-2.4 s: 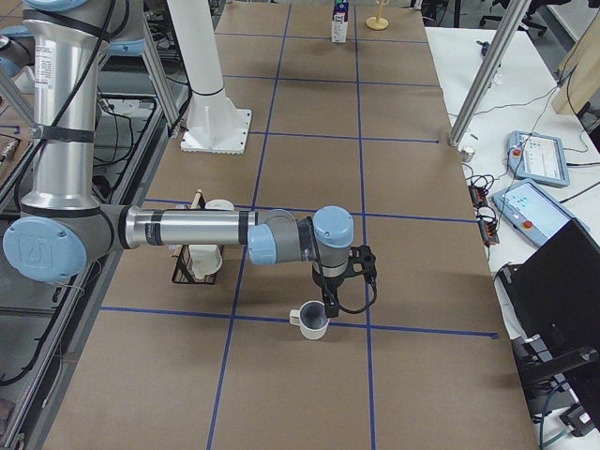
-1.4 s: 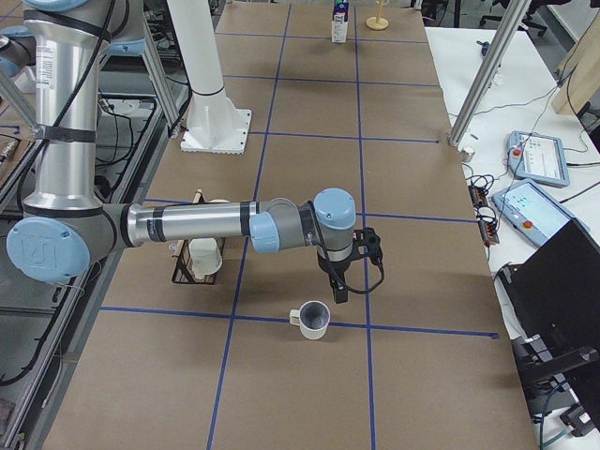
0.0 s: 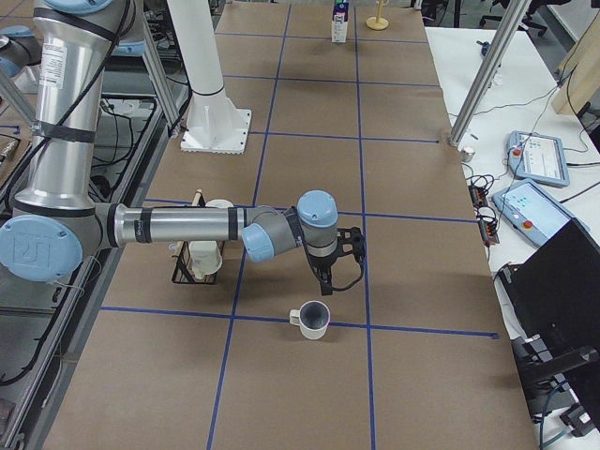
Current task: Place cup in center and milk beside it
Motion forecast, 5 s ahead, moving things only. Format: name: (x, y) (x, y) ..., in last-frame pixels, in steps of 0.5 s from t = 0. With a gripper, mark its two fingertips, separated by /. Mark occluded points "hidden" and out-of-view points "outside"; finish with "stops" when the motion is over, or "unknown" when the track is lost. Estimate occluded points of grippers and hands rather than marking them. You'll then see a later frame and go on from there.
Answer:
white mug with dark interior: (313, 320) (314, 319) (314, 318) (315, 318) (329, 250) (344, 179) (339, 147) (326, 133) (316, 122) stops
robot's right gripper: (320, 267)/(324, 295) (311, 285)/(313, 309) (306, 307)/(308, 319) (313, 304)/(313, 306) (338, 239)/(339, 240) (351, 164)/(351, 165) (328, 125)/(328, 126) (319, 114)/(319, 115) (317, 116)/(317, 116) (317, 118)/(318, 119) (323, 104)/(323, 114)

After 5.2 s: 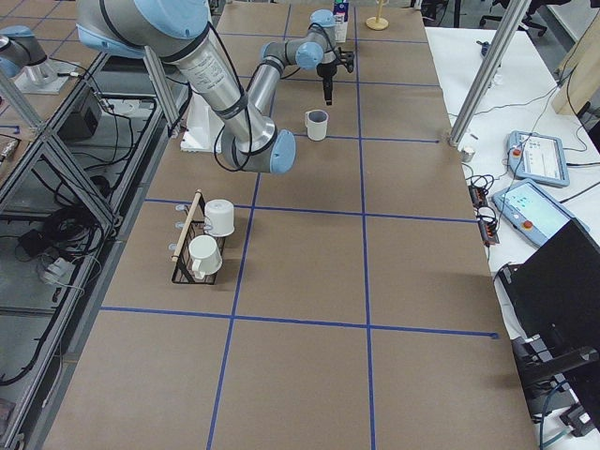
robot's left gripper: outside outside outside outside outside outside (340, 1)/(338, 8) (341, 5)/(339, 12) (345, 10)/(343, 16) stops
robot's right gripper: (329, 92)/(329, 107) (360, 102)/(363, 119) (368, 176)/(378, 197) (322, 264)/(328, 295) (285, 295)/(287, 329) stops

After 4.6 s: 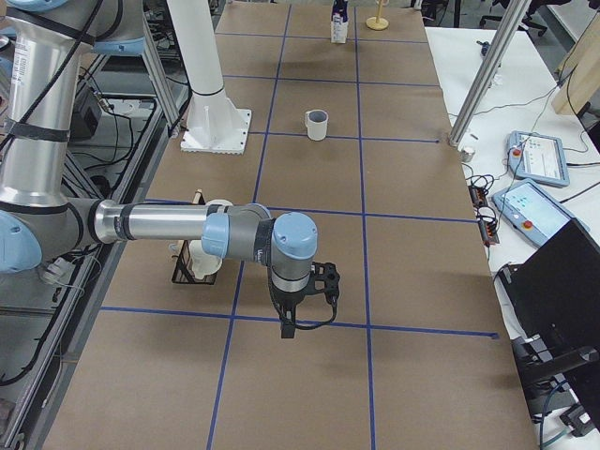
blue and white milk carton: (339, 22) (343, 29) (347, 36) (347, 49) (335, 80) (327, 95) (325, 100) stops
robot's left gripper: (343, 14)/(341, 19) (346, 11)/(344, 15) (349, 10)/(349, 13) (353, 33)/(354, 36) (338, 68)/(339, 73) (331, 85)/(332, 91) (330, 88)/(331, 94) (328, 89)/(329, 95) (328, 90)/(328, 96) (329, 82)/(330, 92) (343, 56)/(342, 68)

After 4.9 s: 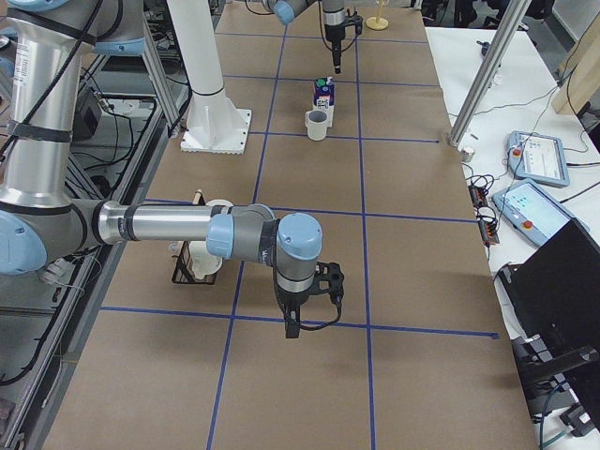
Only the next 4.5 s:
robot's left gripper: (338, 64)/(338, 75) (356, 32)/(351, 43) outside/(352, 6) outside outside stops
robot's right gripper: (289, 299)/(291, 333) (289, 299)/(291, 333) (290, 299)/(291, 333) (292, 300)/(294, 333) (292, 299)/(294, 333) (292, 299)/(294, 333) (294, 304)/(297, 338) (300, 324)/(306, 358) (303, 323)/(310, 357) (310, 313)/(319, 346)

